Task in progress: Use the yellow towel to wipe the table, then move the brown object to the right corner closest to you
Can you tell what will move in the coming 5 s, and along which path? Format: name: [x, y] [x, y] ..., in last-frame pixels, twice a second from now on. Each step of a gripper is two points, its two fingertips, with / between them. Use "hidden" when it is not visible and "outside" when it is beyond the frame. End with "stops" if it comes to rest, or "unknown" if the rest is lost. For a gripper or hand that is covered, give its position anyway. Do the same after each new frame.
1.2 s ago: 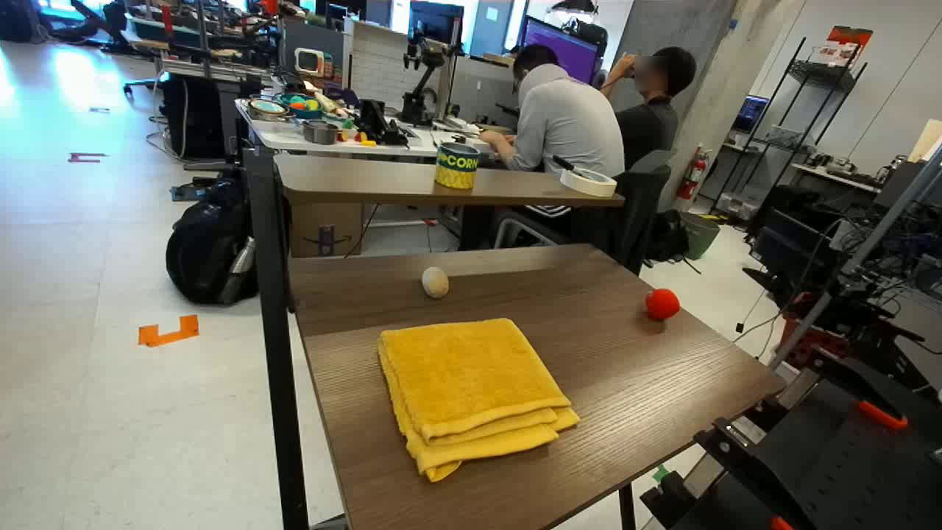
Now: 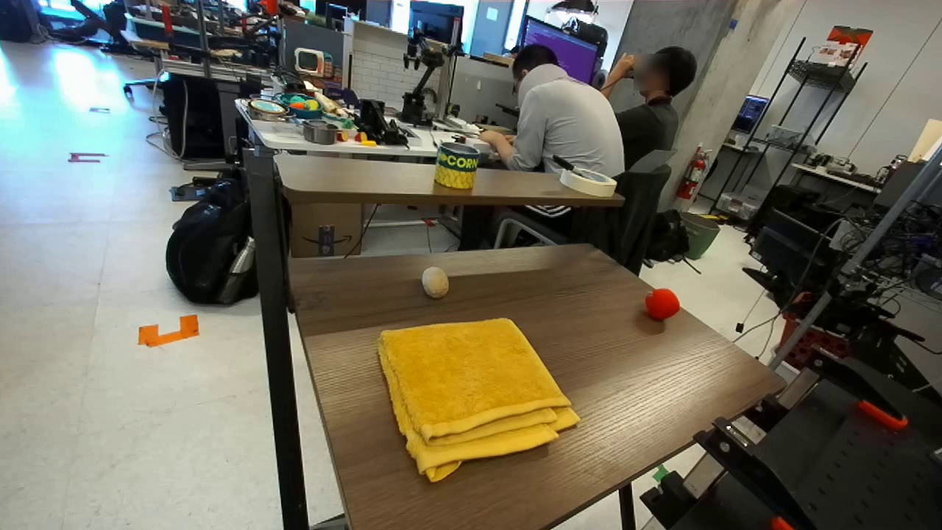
yellow towel: [473, 392] [473, 392] [473, 392] [473, 392] [473, 392] [473, 392] [473, 392] [472, 392] [468, 392] [466, 390] [496, 364]
gripper: outside outside outside outside outside [551, 153]/[470, 136] [538, 262]/[469, 263] [538, 287]/[469, 292] [497, 390]/[431, 400] [497, 387]/[430, 396] [525, 374]/[461, 374]

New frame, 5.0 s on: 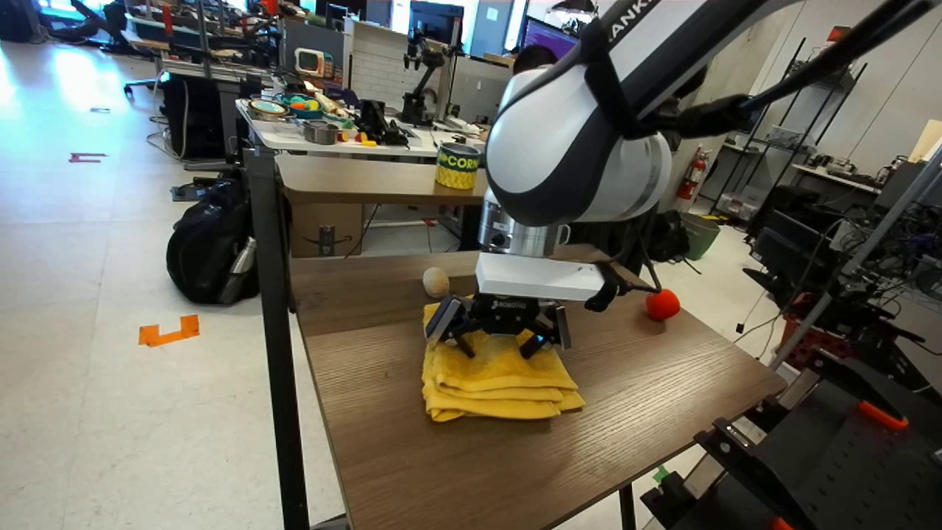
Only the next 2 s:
yellow towel: [496, 364] [530, 330] [536, 315] [547, 300] [558, 290]
gripper: [525, 374]/[461, 374] [558, 352]/[503, 333] [561, 335]/[510, 315] [595, 307]/[555, 284] [591, 310]/[551, 287]

